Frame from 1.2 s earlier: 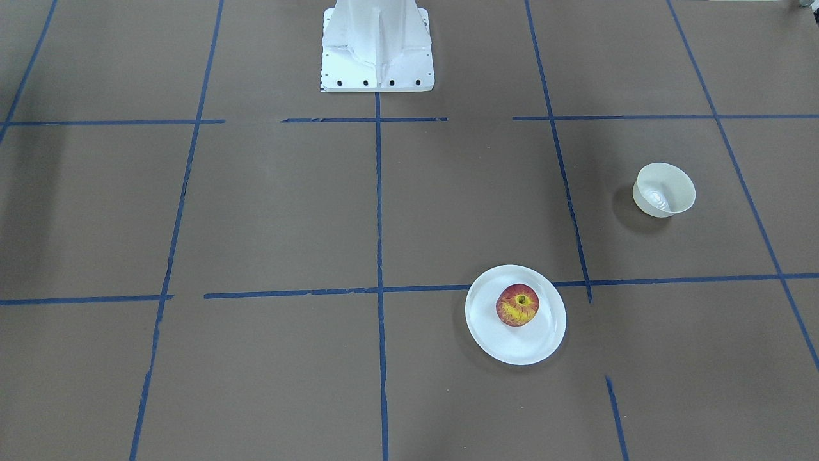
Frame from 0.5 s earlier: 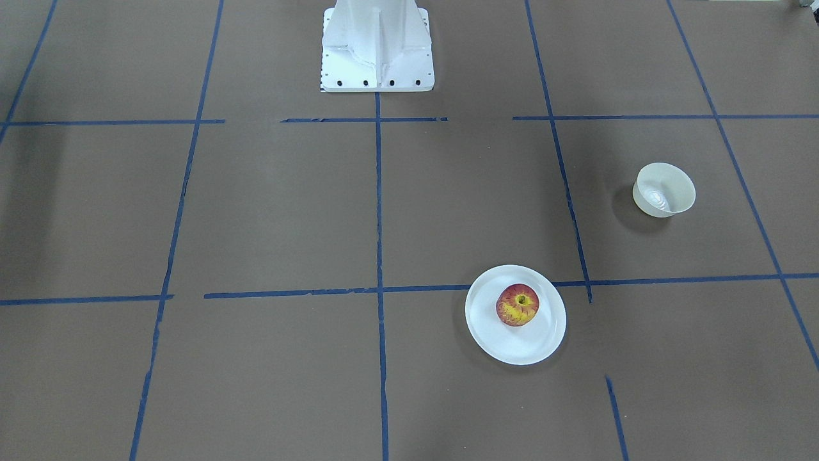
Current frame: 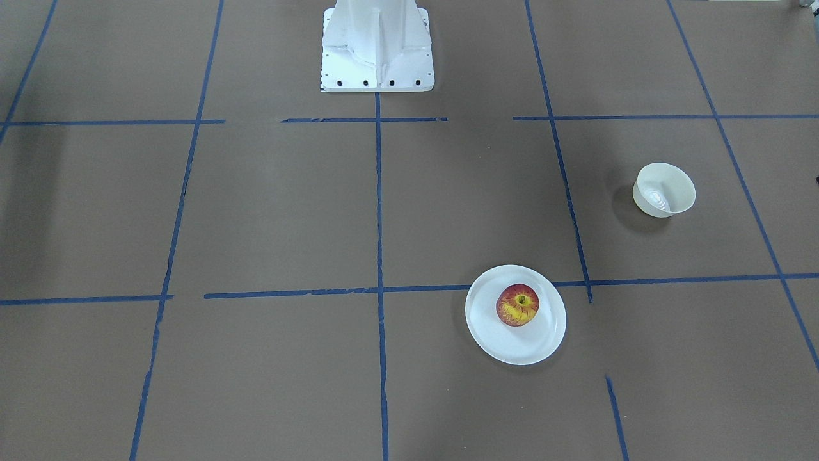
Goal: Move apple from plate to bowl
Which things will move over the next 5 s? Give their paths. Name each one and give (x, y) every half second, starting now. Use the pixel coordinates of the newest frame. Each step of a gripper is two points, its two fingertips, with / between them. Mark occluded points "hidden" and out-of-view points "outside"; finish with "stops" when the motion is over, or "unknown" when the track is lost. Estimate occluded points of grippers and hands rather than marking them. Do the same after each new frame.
red and yellow apple: (517, 305) (517, 305) (517, 305) (517, 305) (517, 305) (518, 304) (538, 292) (557, 279) (611, 229) (671, 173) (674, 177)
robot's left gripper: outside (695, 201)/(643, 196) (593, 254)/(546, 253) (565, 298)/(519, 301) (554, 306)/(509, 310) (542, 308)/(498, 312) (534, 311)/(498, 315) (565, 292)/(531, 294) (638, 217)/(604, 215) (684, 179)/(651, 177) (684, 187)/(653, 186)

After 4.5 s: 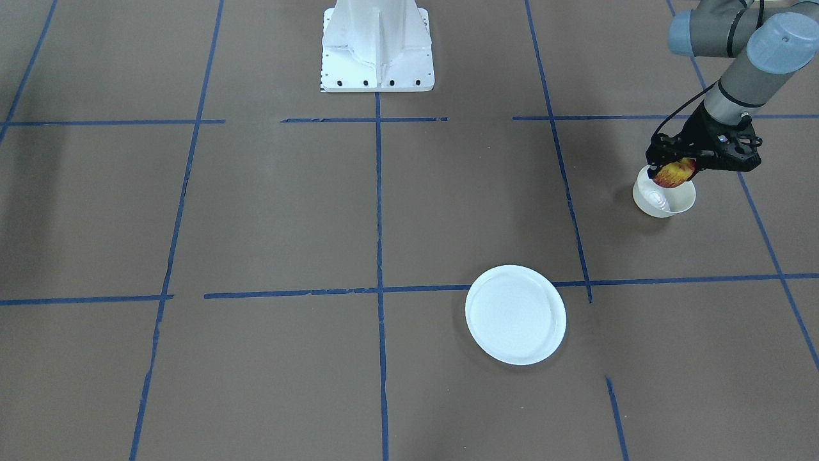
red and yellow apple: (673, 170) (674, 177) (674, 183) (668, 185) (663, 187) stops
robot's left gripper: (684, 180)/(651, 177) (684, 188)/(653, 186) (684, 192)/(653, 191) (686, 193)/(648, 191) (734, 182)/(687, 176) outside outside outside outside stops

